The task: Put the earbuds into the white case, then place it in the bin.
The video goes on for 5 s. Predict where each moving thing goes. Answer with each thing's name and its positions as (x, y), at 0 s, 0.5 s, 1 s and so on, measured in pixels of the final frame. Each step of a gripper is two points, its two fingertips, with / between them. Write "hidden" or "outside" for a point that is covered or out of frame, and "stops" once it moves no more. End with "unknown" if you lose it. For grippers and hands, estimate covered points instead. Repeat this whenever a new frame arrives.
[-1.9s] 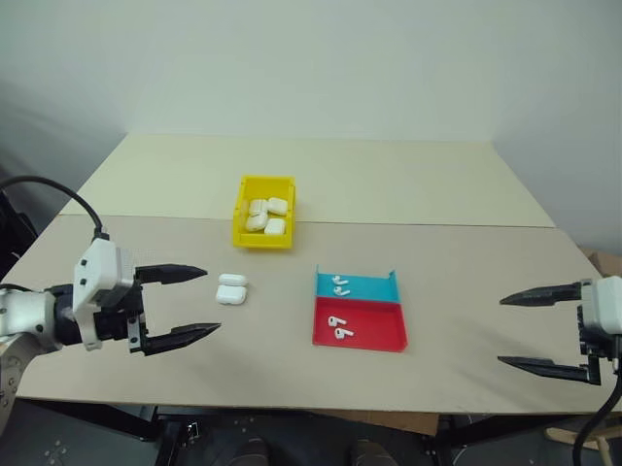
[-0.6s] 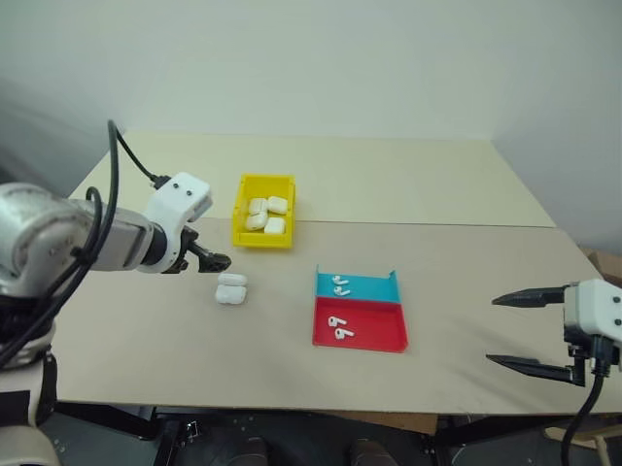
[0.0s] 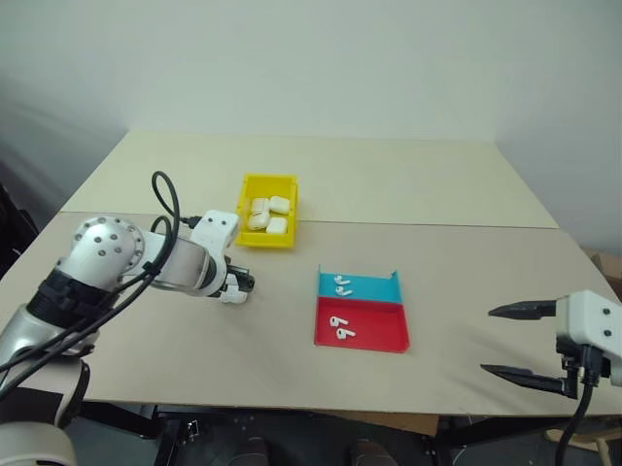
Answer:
white earbud case: (231, 289) (239, 288) (239, 288) (239, 288) (239, 284) (241, 266) (271, 224) (284, 253) (262, 305) (245, 340) (244, 349)
left gripper: (217, 283)/(250, 286) (218, 293)/(257, 296) (220, 294)/(254, 296) (222, 293)/(254, 295) (223, 288)/(255, 291) (226, 269)/(253, 276) (258, 221)/(288, 240) (272, 247)/(306, 272) (251, 291)/(282, 328) (238, 321)/(263, 366) (238, 327)/(261, 374)
right gripper: (487, 313)/(480, 365) (486, 319)/(479, 372) (489, 321)/(480, 373) (489, 322)/(479, 374) (489, 321)/(478, 372) (488, 321)/(477, 372) (464, 281)/(459, 338) (413, 283)/(421, 341) (371, 304)/(375, 346) (348, 317)/(348, 346) (341, 321)/(340, 345)

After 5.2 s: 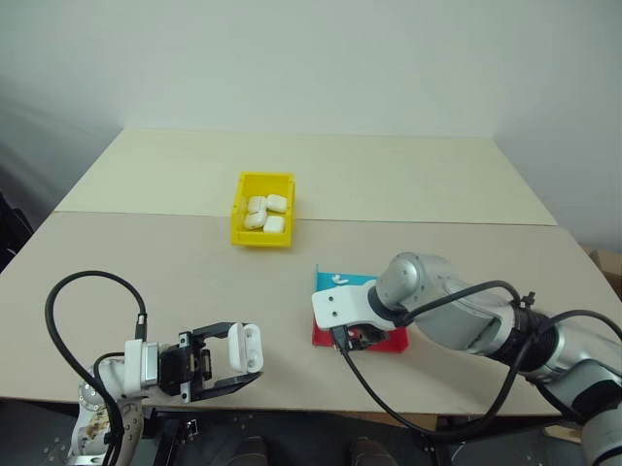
white earbud case: (245, 348) (249, 350) (250, 350) (253, 349) (253, 348) (267, 326) (300, 273) (322, 257) (326, 274) stops
white earbud: hidden hidden hidden hidden hidden hidden (380, 241) (382, 202) (360, 227) (337, 249) (338, 261)
left gripper: (239, 326)/(262, 373) (243, 329)/(265, 375) (244, 330)/(267, 374) (246, 329)/(269, 372) (246, 328)/(269, 371) (259, 307)/(285, 350) (287, 260)/(323, 303) (310, 246)/(346, 293) (316, 258)/(348, 310) stops
right gripper: (340, 322)/(338, 345) (339, 324)/(338, 343) (338, 326)/(337, 342) (338, 328)/(338, 340) (338, 329)/(338, 339) (353, 303)/(352, 314) (378, 232)/(373, 247) (378, 190)/(372, 211) (352, 214)/(351, 238) (329, 236)/(329, 260) (328, 233)/(328, 273)

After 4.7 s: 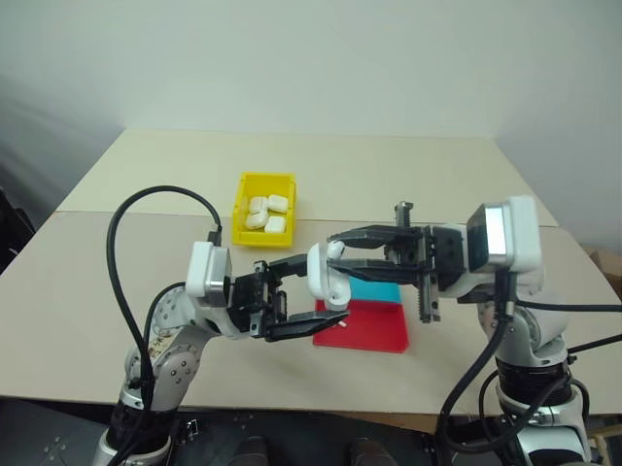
white earbud case: (328, 275) (328, 277) (306, 291) (280, 322) (272, 338) (277, 339) (280, 342) (281, 341) (282, 341) (282, 341) (282, 335)
white earbud: (334, 251) (341, 267) (314, 279) (285, 309) (276, 325) (280, 326) (283, 329) (284, 328) (285, 327) (285, 327) (285, 321)
left gripper: (318, 260)/(350, 312) (319, 261)/(350, 313) (297, 275)/(324, 324) (271, 304)/(295, 350) (263, 319)/(287, 363) (268, 320)/(293, 364) (272, 322)/(295, 366) (273, 321)/(295, 364) (273, 320)/(296, 364) (273, 320)/(296, 364) (272, 315)/(296, 358)
right gripper: (327, 238)/(327, 261) (329, 229)/(329, 281) (344, 203)/(340, 246) (348, 219)/(344, 249) (342, 252)/(339, 271) (337, 269)/(335, 283) (336, 272)/(334, 284) (335, 273)/(334, 283) (335, 274)/(334, 283) (335, 276)/(335, 283) (334, 265)/(334, 272)

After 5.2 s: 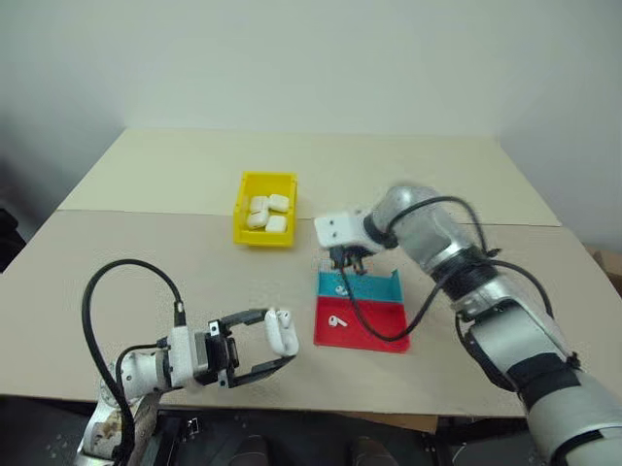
white earbud case: (282, 332) (308, 278) (337, 252) (341, 255) (342, 257) (342, 259) (341, 257) (345, 254) (367, 255) (368, 256) (357, 238)
white earbud: (285, 318) (310, 264) (339, 239) (344, 242) (346, 243) (347, 245) (347, 245) (349, 243) (368, 248) hidden hidden
white earbud: hidden (375, 207) (394, 232) (363, 236) (355, 255) (353, 264) (352, 268) (355, 263) (375, 264) hidden hidden
left gripper: (272, 313)/(296, 355) (296, 263)/(326, 303) (326, 240)/(355, 281) (329, 245)/(361, 285) (330, 246)/(363, 288) (332, 247)/(363, 290) (332, 246)/(362, 288) (335, 243)/(360, 283) (354, 241)/(379, 282) (355, 241)/(377, 281) (347, 222)/(367, 262)
right gripper: (333, 260)/(333, 268) (373, 196)/(369, 203) (395, 220)/(391, 229) (364, 221)/(361, 230) (356, 239)/(352, 249) (355, 250)/(350, 259) (358, 249)/(349, 261) (370, 215)/(367, 221) (327, 235)/(326, 244) (337, 250)/(336, 257) (387, 147)/(386, 152)

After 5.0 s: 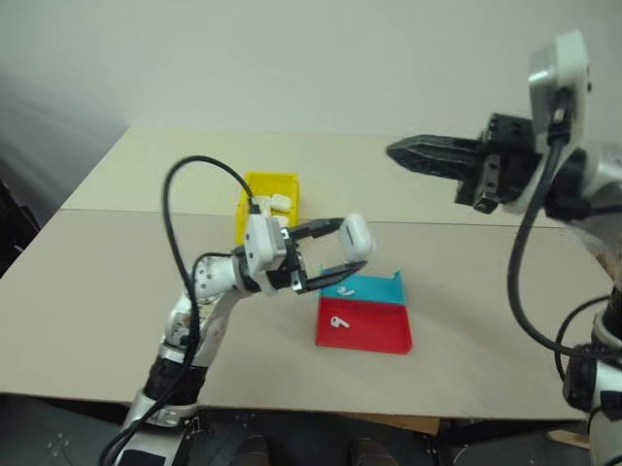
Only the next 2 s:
white earbud case: (357, 238) (271, 155) (265, 207) (272, 226) (275, 227)
left gripper: (347, 222)/(367, 262) (260, 152)/(285, 167) (254, 201)/(281, 204) (251, 190)/(285, 214) (219, 280)/(229, 327)
right gripper: (387, 147)/(386, 152) (377, 241)/(377, 246) (369, 258)/(369, 262) (398, 290)/(398, 294) (481, 311)/(480, 315)

